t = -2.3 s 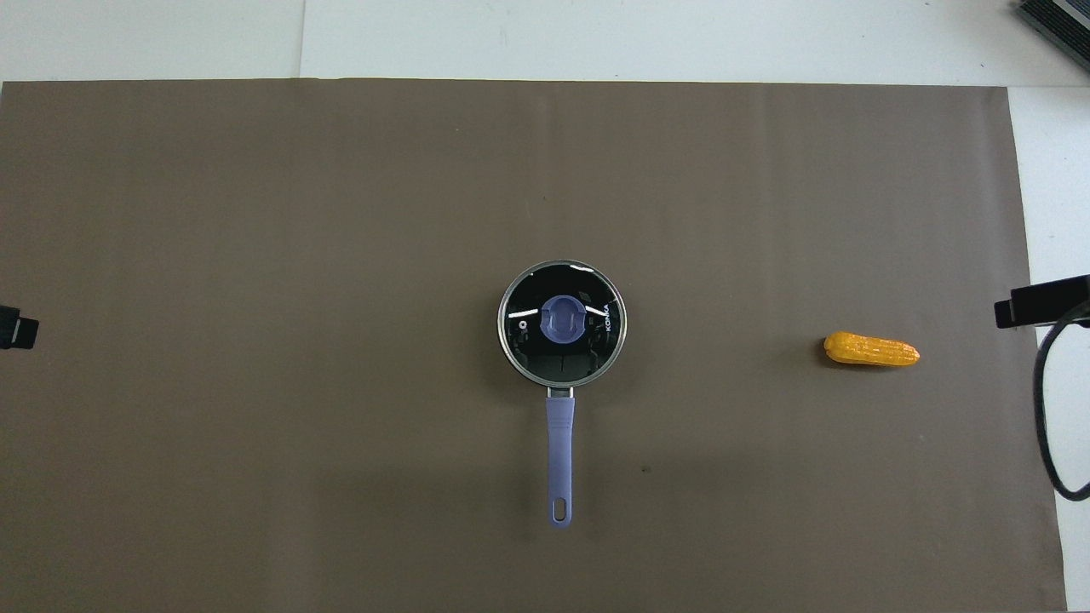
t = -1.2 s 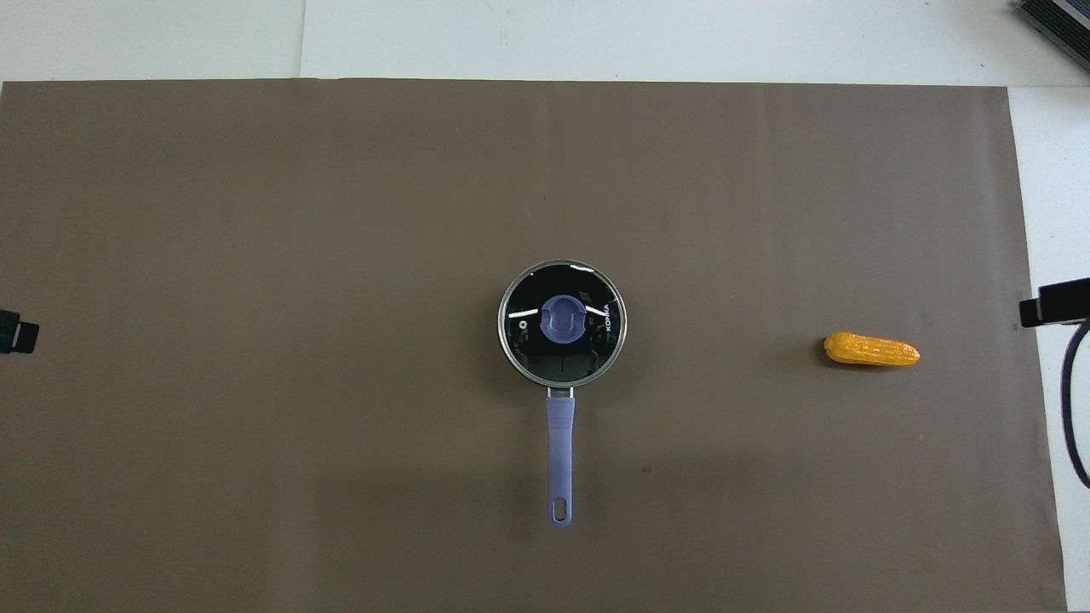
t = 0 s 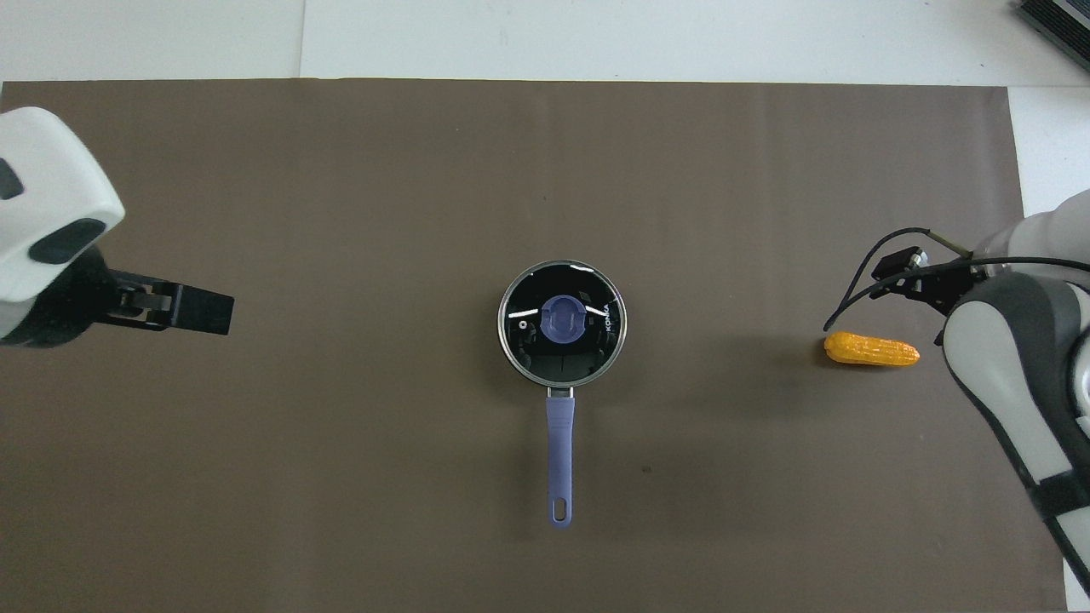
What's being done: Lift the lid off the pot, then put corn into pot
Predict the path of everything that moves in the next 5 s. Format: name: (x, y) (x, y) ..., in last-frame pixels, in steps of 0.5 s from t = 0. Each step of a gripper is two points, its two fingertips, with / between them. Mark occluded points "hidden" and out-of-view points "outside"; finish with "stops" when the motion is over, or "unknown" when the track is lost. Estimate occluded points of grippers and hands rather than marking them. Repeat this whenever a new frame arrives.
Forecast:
glass lid with blue knob: (562, 324) (562, 324) (562, 324) (562, 324) (562, 324) (562, 324) (562, 324) (562, 324) (548, 324) (481, 324) (377, 328)
yellow corn cob: (870, 351) (870, 351) (872, 356) (872, 360) (869, 360) (873, 348) (897, 312) (926, 297) (902, 301) (831, 319) (720, 314)
robot's left gripper: (225, 315)/(116, 301) (397, 309)/(302, 301) (514, 312)/(431, 310) (583, 321)/(511, 324) (596, 310)/(527, 313) (599, 308)/(531, 311) (596, 315)/(540, 317) (587, 315)/(544, 316) (577, 313)/(531, 315) (494, 307)/(447, 310) (386, 319)/(342, 316)
robot's right gripper: (935, 336)/(876, 293) (915, 369)/(870, 320) (907, 388)/(865, 340) (900, 389)/(859, 341) (890, 384)/(848, 338) (868, 370)/(849, 351) (894, 317)/(872, 300) (940, 298)/(910, 288) (919, 312)/(886, 307) (838, 328)/(805, 329) (733, 317)/(702, 320)

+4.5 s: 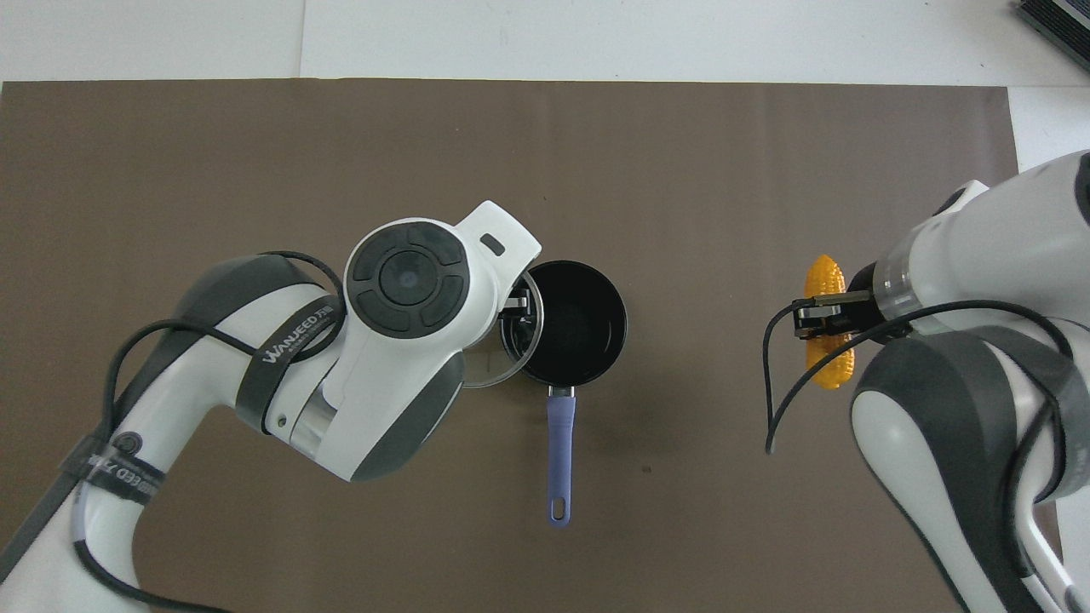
glass lid with blue knob: (479, 324) (374, 328) (280, 324) (247, 325) (230, 323) stops
yellow corn cob: (828, 320) (717, 314) (596, 318) (574, 317) (565, 317) (561, 315) (553, 322) stops
robot's left gripper: (492, 306)/(444, 310) (383, 319)/(339, 317) (291, 318)/(248, 311) (241, 322)/(200, 313) (233, 318)/(193, 311) (234, 320)/(182, 309) (225, 294)/(159, 283) (159, 282)/(72, 265) (77, 308)/outside (58, 336)/outside (56, 337)/outside
robot's right gripper: (836, 328)/(803, 329) (729, 317)/(698, 320) (607, 323)/(579, 325) (577, 321)/(551, 322) (576, 322)/(550, 323) (574, 318)/(548, 319) (576, 314)/(543, 315) (588, 284)/(536, 284) (716, 254)/(644, 247) (861, 280)/(782, 270) (967, 281)/(880, 270)

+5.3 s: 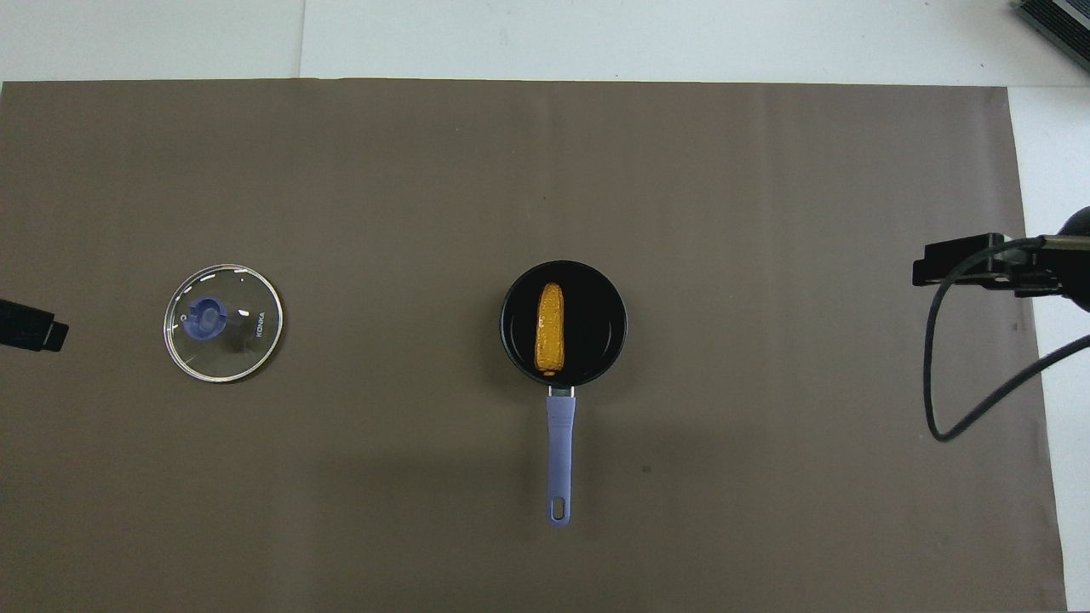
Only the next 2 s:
robot's right gripper: (1020, 284)/(924, 273) outside/(993, 283) (1081, 305)/(983, 300) (1076, 324)/(978, 319) (1088, 322)/(991, 321)

